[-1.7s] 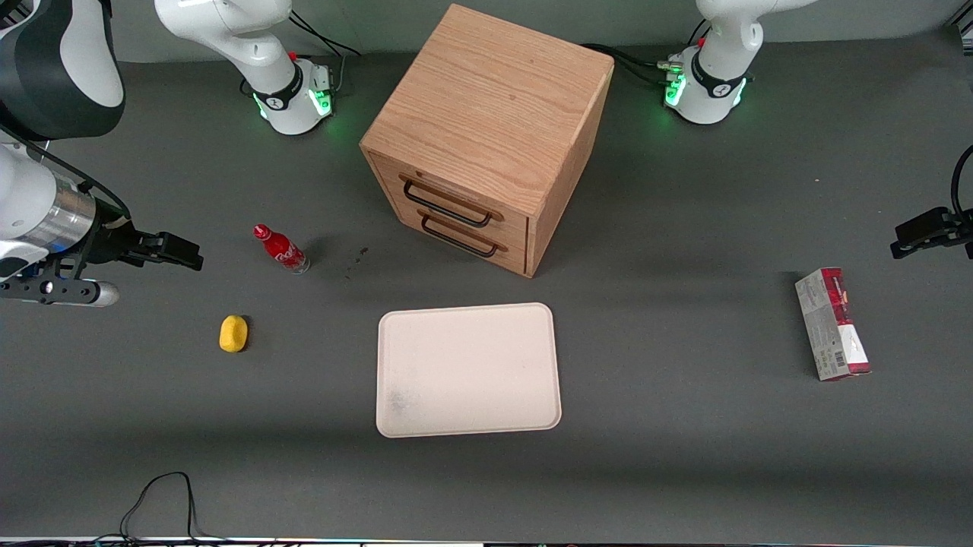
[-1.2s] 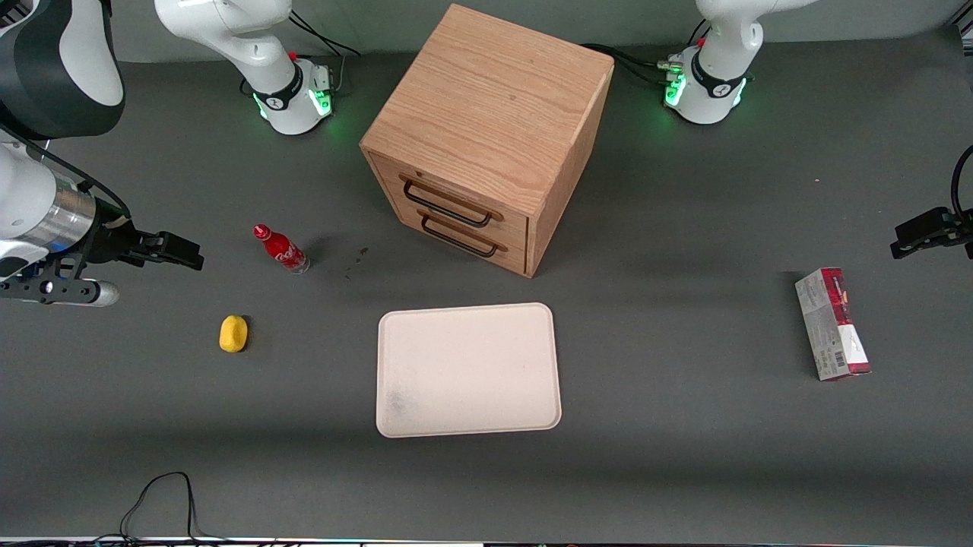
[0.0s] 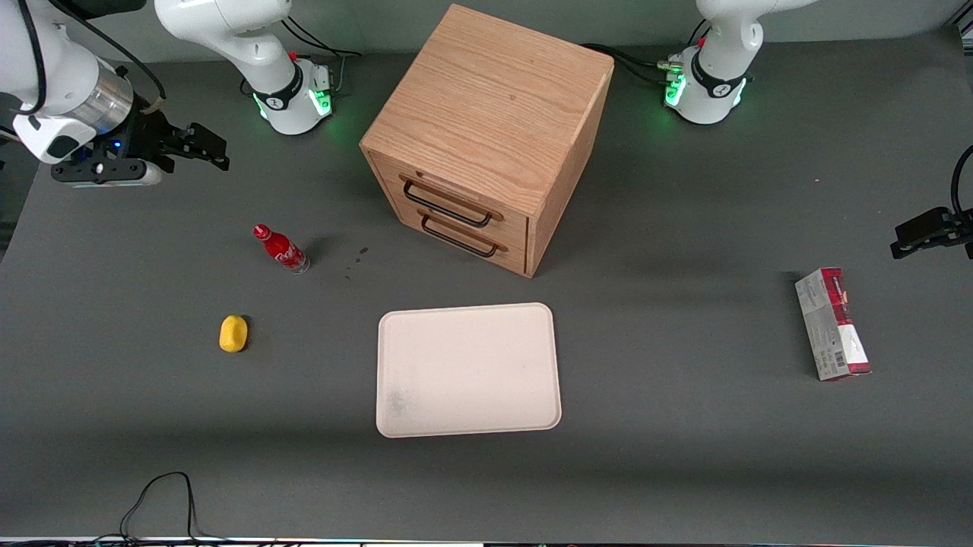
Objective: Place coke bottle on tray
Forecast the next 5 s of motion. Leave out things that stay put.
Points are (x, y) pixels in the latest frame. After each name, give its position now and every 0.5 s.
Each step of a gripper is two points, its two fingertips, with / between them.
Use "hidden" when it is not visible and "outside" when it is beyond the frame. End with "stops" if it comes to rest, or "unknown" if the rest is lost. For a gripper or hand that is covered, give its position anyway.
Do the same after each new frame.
red coke bottle: (283, 249) (283, 249) (283, 249) (283, 249) (283, 249) (283, 249) (283, 249) (283, 249) (267, 257) (225, 254) (255, 280)
gripper: (175, 168)/(226, 166) (186, 179)/(235, 177) (217, 207)/(262, 206) (241, 227)/(282, 226) (236, 232)/(276, 232) (241, 234)/(281, 234) (248, 235)/(280, 234) (260, 236)/(273, 236) (244, 243)/(258, 243) (193, 237)/(210, 238) (164, 248)/(183, 250)

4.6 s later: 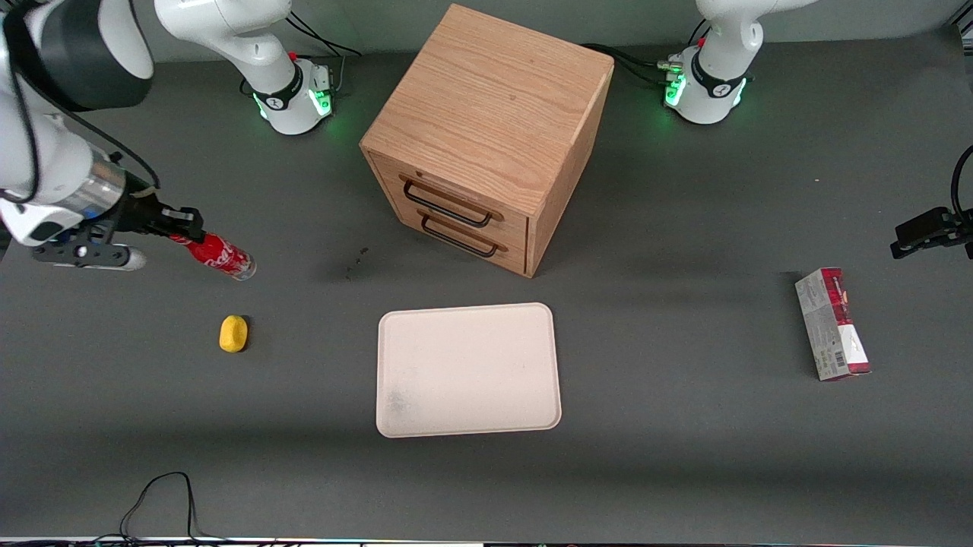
red coke bottle: (219, 254) (261, 284) (304, 315) (366, 384) (394, 400) stops
gripper: (185, 237)/(202, 238) (167, 254)/(186, 256) (270, 300)/(287, 304) (342, 371)/(357, 376) (373, 385)/(387, 390) (374, 385)/(389, 390) (370, 383)/(394, 391) (358, 380)/(401, 393) (335, 355)/(382, 370) (249, 303)/(300, 310) (181, 237)/(232, 239)

